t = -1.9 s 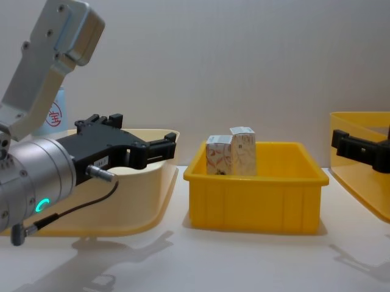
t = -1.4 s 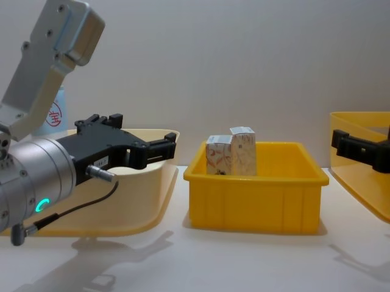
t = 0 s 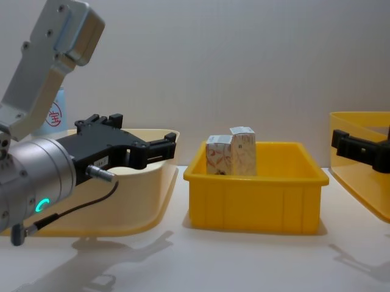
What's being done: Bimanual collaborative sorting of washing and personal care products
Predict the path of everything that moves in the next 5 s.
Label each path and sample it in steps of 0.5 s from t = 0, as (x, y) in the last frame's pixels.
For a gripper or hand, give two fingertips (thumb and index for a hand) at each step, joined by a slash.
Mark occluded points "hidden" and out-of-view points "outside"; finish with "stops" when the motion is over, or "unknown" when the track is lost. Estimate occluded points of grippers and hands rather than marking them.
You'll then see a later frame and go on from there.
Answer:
blue and white cleanser tube: hidden hidden hidden hidden (350, 96) (252, 116) (155, 136) (116, 144) stops
white patterned carton: hidden hidden (282, 136) (286, 172) stops
human hand: outside outside (303, 112)/(275, 110) (340, 81)/(332, 78) (370, 96)/(357, 77) (270, 106)/(244, 94) (170, 116)/(132, 112) outside outside outside outside

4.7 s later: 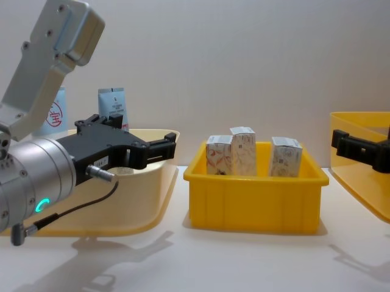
left gripper: (118, 122)/(172, 144) (118, 122)/(172, 144) (118, 122)/(172, 144) (118, 122)/(172, 144) (118, 122)/(172, 144) (118, 122)/(172, 144) (118, 122)/(172, 144) (118, 122)/(172, 144) (118, 122)/(172, 144) (108, 119)/(163, 137) (95, 115)/(152, 129)

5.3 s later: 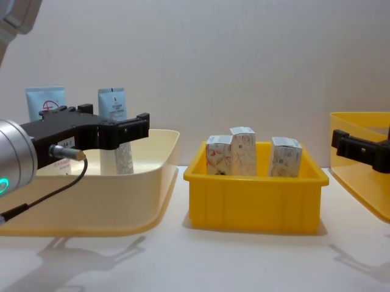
blue and white cleanser tube: (116, 144) (116, 144) (116, 144) (118, 144) (120, 145) (120, 145) (120, 144) (123, 136) (117, 80) (121, 33) (164, 40)
left gripper: (88, 112)/(145, 123) (78, 121)/(132, 129) (68, 130)/(118, 134) (83, 131)/(128, 134) (99, 133)/(139, 134) (111, 133)/(140, 134) (121, 134)/(136, 134) (125, 123)/(137, 123) (119, 64)/(130, 63) (120, 9)/(132, 4) (165, 18)/(176, 13)

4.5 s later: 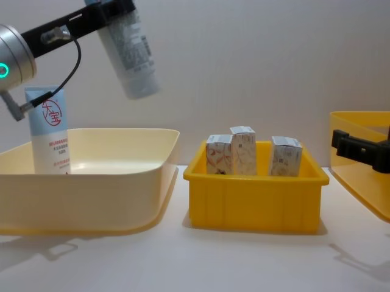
blue and white cleanser tube: (121, 33) (164, 40) (206, 48) (242, 54) (249, 59) (252, 61) (253, 61) (251, 62) (249, 63) stops
left gripper: (120, 9)/(132, 4) (165, 18)/(176, 13) (209, 28)/(220, 23) (247, 36)/(257, 31) (256, 39)/(266, 35) (259, 41)/(269, 36) stops
right gripper: (336, 139)/(389, 134) (336, 139)/(389, 134) (335, 139)/(389, 134) (333, 135)/(387, 131) (323, 117)/(372, 115) (300, 86)/(344, 87) (265, 83)/(308, 80) (238, 99)/(257, 95) (219, 114)/(208, 112) (214, 118)/(203, 115) (213, 118)/(202, 116)

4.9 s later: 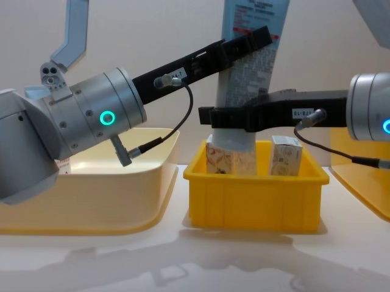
blue and white cleanser tube: (248, 64) (248, 64) (248, 64) (249, 64) (254, 63) (290, 56) (341, 43) hidden hidden hidden hidden
left gripper: (259, 40)/(269, 35) (256, 42)/(272, 34) (253, 43)/(274, 34) (250, 45)/(277, 33) (244, 47)/(283, 30) stops
right gripper: (213, 118)/(202, 116) (213, 118)/(202, 115) (213, 118)/(202, 115) (213, 117)/(202, 115) (220, 116)/(208, 114) (257, 108)/(244, 105) (307, 95)/(295, 92) outside outside outside outside

